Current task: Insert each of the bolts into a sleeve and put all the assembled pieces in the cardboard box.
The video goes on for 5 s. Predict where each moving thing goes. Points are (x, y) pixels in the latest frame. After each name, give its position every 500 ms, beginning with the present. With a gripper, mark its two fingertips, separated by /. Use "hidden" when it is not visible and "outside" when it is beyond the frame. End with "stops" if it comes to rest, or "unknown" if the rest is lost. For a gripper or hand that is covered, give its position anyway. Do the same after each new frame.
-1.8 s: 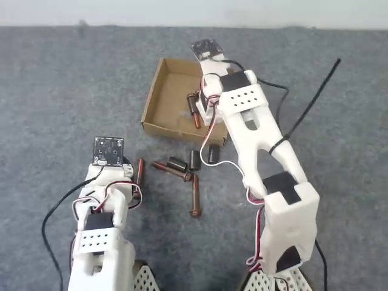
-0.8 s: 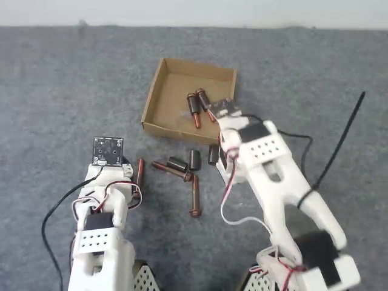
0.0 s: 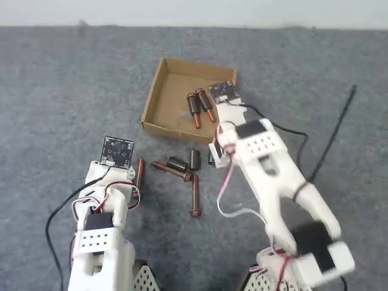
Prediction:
black sleeve: (213, 154) (213, 155) (218, 157) (231, 160) (244, 164) (264, 165) (277, 165) stops
left gripper: (118, 159)/(123, 159) (118, 159)/(123, 159) (118, 159)/(123, 159) (118, 159)/(123, 159) (118, 159)/(123, 159) (117, 158)/(122, 158) (120, 159)/(125, 159) (149, 170)/(154, 172) (171, 181)/(178, 183) (179, 185)/(189, 188) (186, 190)/(199, 193)
right gripper: (212, 147)/(227, 142) (207, 154)/(224, 149) (210, 158)/(226, 154) (223, 161)/(238, 157) (237, 163)/(250, 161) (258, 163)/(270, 163) (272, 163)/(283, 164) stops

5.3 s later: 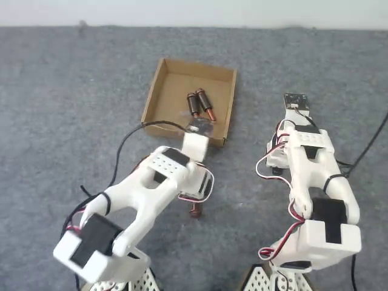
copper bolt: (195, 196) hidden hidden hidden (199, 193) (199, 191) (199, 190) (201, 184) stops
left gripper: (186, 189)/(202, 193) (191, 186)/(199, 199) (190, 185)/(196, 200) (186, 188)/(195, 202) (183, 194)/(195, 204) (183, 189)/(196, 199) (183, 185)/(196, 193) (183, 183)/(199, 186) (182, 181)/(198, 180) (176, 176)/(192, 172) (178, 175)/(195, 171)

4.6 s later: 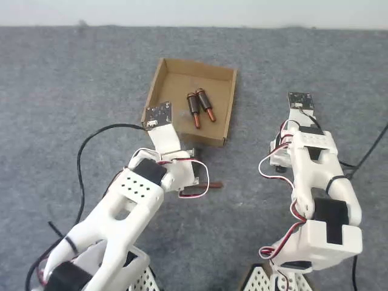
copper bolt: (201, 185) (201, 185) (202, 186) (203, 192) (204, 193) (208, 194) (207, 198) (206, 199) (206, 199) (206, 196) (207, 187)
left gripper: (175, 175)/(191, 170) (179, 175)/(196, 171) (184, 175)/(201, 171) (184, 179)/(200, 176) (184, 187)/(201, 188) (189, 187)/(205, 188) (186, 185)/(202, 185) (179, 186)/(194, 188) (180, 194)/(195, 199) (188, 193)/(202, 198) (189, 181)/(203, 182)

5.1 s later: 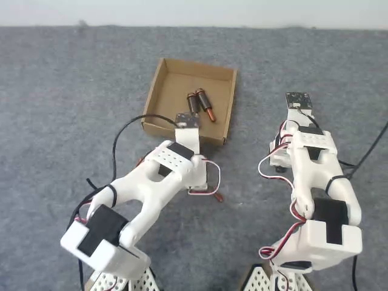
black sleeve: (281, 164) (281, 164) (280, 164) (280, 164) (280, 164) (280, 164) (280, 164) (268, 149) (260, 91) (243, 92) (224, 108)
copper bolt: (207, 185) (207, 182) (207, 182) (207, 182) (203, 178) (194, 183) hidden (133, 131) stops
left gripper: (190, 179)/(204, 179) (194, 173)/(206, 170) (193, 173)/(213, 170) (195, 173)/(211, 171) (198, 170)/(207, 169) (191, 172)/(199, 173) (156, 152)/(164, 151) (125, 123)/(134, 119) (123, 122)/(132, 117) stops
right gripper: (275, 162)/(287, 163) (275, 162)/(287, 163) (274, 162)/(286, 163) (274, 162)/(286, 163) (274, 162)/(286, 163) (274, 162)/(286, 163) (274, 162)/(286, 163) (262, 148)/(274, 147) (254, 91)/(266, 88) (237, 93)/(249, 88) (218, 108)/(230, 103)

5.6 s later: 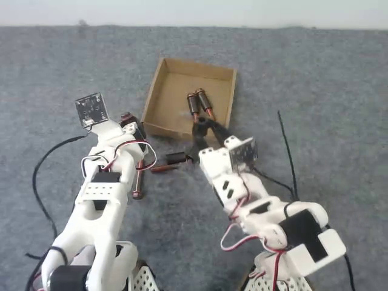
black sleeve: (201, 127) (202, 143) (201, 151) (199, 153) (195, 155) (192, 159) (187, 163) (186, 164) (187, 165) (189, 165) (192, 157)
copper bolt: (131, 128) (131, 128) (142, 120) (155, 113) (161, 118) (171, 129) (174, 132) (176, 136) (181, 143) (184, 147) (189, 150)
left gripper: (123, 121)/(132, 116) (123, 121)/(132, 116) (136, 112)/(145, 109) (151, 105)/(161, 102) (156, 109)/(167, 106) (165, 120)/(176, 119) (168, 123)/(179, 123) (171, 128)/(182, 128) (175, 135)/(187, 136) (178, 138)/(190, 140) (183, 141)/(195, 144)
right gripper: (195, 127)/(208, 121) (195, 144)/(209, 137) (194, 153)/(208, 146) (193, 155)/(206, 149) (189, 158)/(202, 151) (186, 162)/(199, 154) (182, 165)/(194, 157) (181, 166)/(193, 158) (182, 168)/(194, 160) (184, 169)/(196, 161) (187, 160)/(199, 153)

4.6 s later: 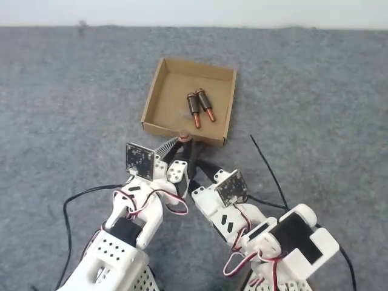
black sleeve: (189, 165) (192, 155) (195, 155) (197, 156) (198, 155) (201, 153) (207, 149) (214, 143) (212, 130) (214, 100) (214, 92)
copper bolt: (185, 147) (190, 151) (195, 154) (197, 156) (198, 156) (201, 154) (207, 150) (214, 144) (212, 133) (216, 104) (217, 96)
left gripper: (179, 139)/(191, 141) (184, 141)/(196, 144) (181, 139)/(203, 147) (173, 135)/(202, 143) (154, 131)/(181, 132) (119, 128)/(130, 129) (108, 140)/(113, 140) (113, 162)/(119, 162) (115, 166)/(120, 166) stops
right gripper: (184, 169)/(196, 161) (187, 158)/(200, 150) (190, 156)/(204, 149) (192, 156)/(206, 148) (192, 155)/(206, 148) (196, 153)/(209, 146) (201, 149)/(214, 142) (208, 143)/(221, 136) (206, 130)/(219, 125) (208, 100)/(221, 96) (208, 92)/(221, 88)

